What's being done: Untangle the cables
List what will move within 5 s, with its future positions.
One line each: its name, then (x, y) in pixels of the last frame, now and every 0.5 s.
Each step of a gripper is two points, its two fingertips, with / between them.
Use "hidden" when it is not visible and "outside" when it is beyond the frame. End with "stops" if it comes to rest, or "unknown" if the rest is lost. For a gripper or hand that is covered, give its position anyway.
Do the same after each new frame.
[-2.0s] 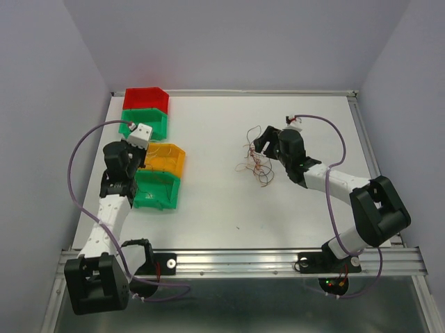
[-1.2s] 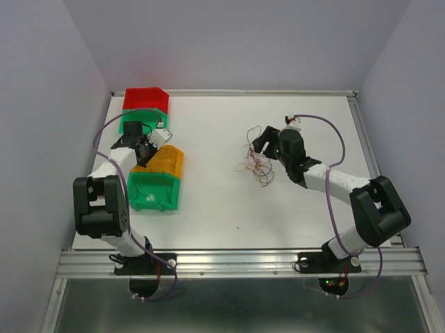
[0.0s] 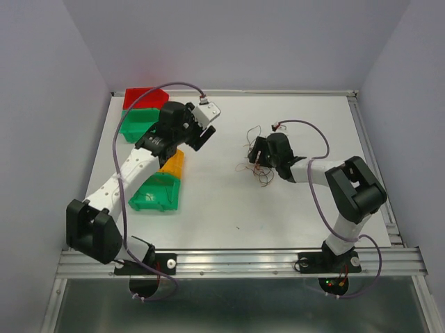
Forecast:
thin red cable: (257, 165) (249, 155) (244, 148) (245, 149) (247, 151) (249, 143) (255, 133) (262, 137) (253, 153) (255, 154) (256, 156)
thin black cable: (258, 158) (249, 157) (244, 154) (243, 155) (241, 158) (234, 151) (226, 142) (221, 145) (225, 155) (228, 165) (233, 170)
thin orange cable: (253, 165) (248, 164) (248, 163) (247, 163) (244, 165) (239, 160) (238, 159) (250, 180) (248, 183) (247, 187) (247, 187)
robot's left gripper: (193, 122)/(206, 136) (210, 123)/(223, 133) (222, 130)/(232, 142) (226, 129)/(235, 143) (235, 136)/(238, 143) (227, 133)/(227, 133) (215, 122)/(215, 122) (208, 120)/(208, 120) (205, 114)/(220, 126) (246, 141)/(253, 161) (261, 165)/(262, 167)
robot's right gripper: (249, 155)/(263, 158) (249, 156)/(249, 156) (251, 140)/(251, 140) (251, 142)/(251, 142) (246, 143)/(246, 143) (282, 135)/(282, 135) (313, 136)/(313, 136) (331, 138)/(331, 138) (295, 135)/(295, 135) (284, 130)/(284, 130) (289, 129)/(289, 129)

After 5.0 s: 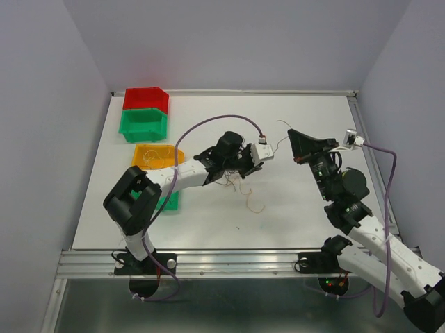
thin red cable: (256, 156) (259, 153) (233, 150) (220, 139) (223, 143) (221, 136) (203, 125) (173, 112) (137, 98) (141, 124) (135, 139)
thin black cable: (233, 170) (236, 166) (229, 160) (218, 165) (218, 163) (228, 164) (240, 160) (245, 158) (247, 159) (251, 157) (252, 156)
thin orange cable: (247, 187) (246, 186) (242, 187) (231, 194) (230, 195) (231, 195) (234, 192) (240, 187) (246, 183) stops
robot's left gripper: (261, 165)/(262, 167) (252, 149)/(252, 149) (234, 142)/(234, 142) (224, 129)/(224, 129) (230, 131)/(230, 131) (234, 139)/(234, 139) (158, 100)/(158, 100) (135, 97)/(135, 97) (131, 87)/(131, 87) (146, 101)/(146, 101) (149, 128)/(149, 128)
robot's right gripper: (289, 129)/(289, 129) (307, 130)/(307, 130) (259, 143)/(264, 144) (231, 160)/(240, 154) (220, 170)/(229, 160) (220, 160)/(220, 160) (252, 146)/(252, 146) (265, 138)/(280, 149) (272, 143)/(289, 155) (256, 139)/(274, 145) (251, 141)/(269, 145)

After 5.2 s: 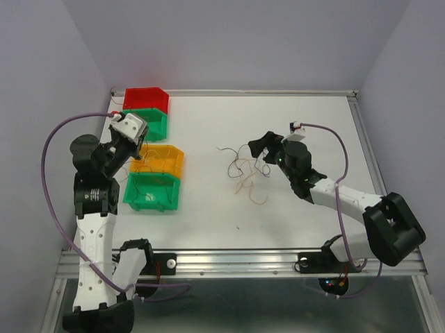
thin red cable: (133, 143) (131, 127) (135, 118) (150, 125) (156, 131) (154, 114) (146, 117) (148, 135) (151, 157) (148, 177) (151, 179)
robot's left gripper: (148, 126)/(148, 126) (143, 117)/(143, 117) (142, 99)/(142, 99) (158, 110)/(158, 110) (163, 127)/(163, 127) (153, 90)/(153, 90) (152, 104)/(152, 104) (157, 131)/(157, 131) (160, 152)/(160, 152) (154, 167)/(154, 167) (154, 172)/(154, 172)

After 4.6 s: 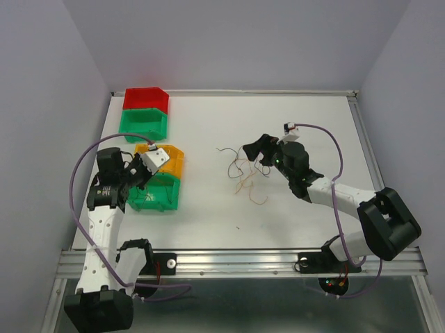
thin red cable: (147, 180) (152, 179) (156, 178) (159, 180) (161, 182) (159, 181) (154, 180) stops
robot's left gripper: (154, 168)/(154, 168) (154, 174)/(154, 174) (152, 191)/(152, 191) (151, 196)/(151, 196) (152, 189)/(152, 191) (149, 179)/(147, 188) (146, 169)/(142, 191) (142, 161)/(140, 184) (124, 151)/(138, 168) (102, 166)/(116, 170) (101, 174)/(116, 176)
robot's right gripper: (245, 145)/(261, 149) (244, 146)/(260, 149) (244, 146)/(260, 149) (237, 157)/(252, 158) (223, 166)/(237, 164) (209, 176)/(220, 171) (207, 178)/(218, 172) (207, 178)/(218, 172) (207, 178)/(218, 172) (206, 175)/(217, 169) (207, 170)/(218, 163)

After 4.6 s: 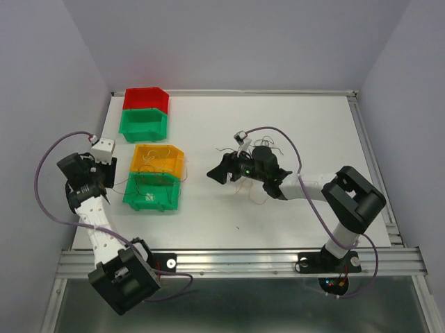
thin red cable: (151, 180) (151, 180) (152, 180) (153, 180) (155, 179) (159, 179) (165, 181) (166, 187) stops
robot's left gripper: (100, 171)/(112, 173) (101, 176)/(117, 178) (106, 186)/(112, 187) (115, 190)/(115, 190) (120, 176)/(120, 176) (137, 177)/(137, 177) (139, 179)/(139, 179) (138, 174)/(139, 175) (136, 167)/(143, 171) stops
robot's right gripper: (206, 174)/(217, 168) (207, 169)/(218, 162) (207, 167)/(218, 160) (208, 167)/(218, 160) (208, 167)/(218, 160) (208, 167)/(218, 160) (208, 167)/(218, 160) (195, 188)/(206, 178) (195, 181)/(208, 175) (196, 179)/(203, 175) (194, 177)/(194, 177)

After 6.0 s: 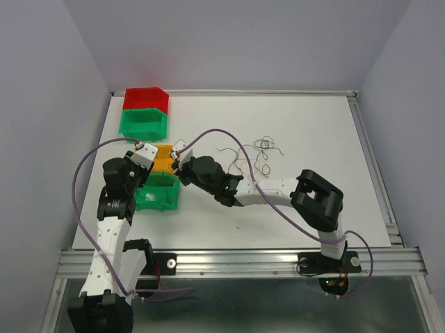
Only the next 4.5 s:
robot's left gripper: (134, 163)/(144, 167) (118, 161)/(136, 165) (119, 160)/(137, 165) (120, 159)/(138, 165) (120, 159)/(138, 165) (108, 156)/(128, 160) (108, 153)/(129, 157) (129, 147)/(149, 157) (208, 130)/(221, 147) (234, 146)/(244, 160)
robot's right gripper: (172, 165)/(172, 165) (162, 174)/(162, 174) (161, 189)/(161, 189) (157, 187)/(157, 187) (159, 188)/(159, 188) (160, 188)/(161, 188) (153, 183)/(158, 175) (185, 172)/(198, 161) (242, 145)/(264, 145) (293, 134)/(310, 146)

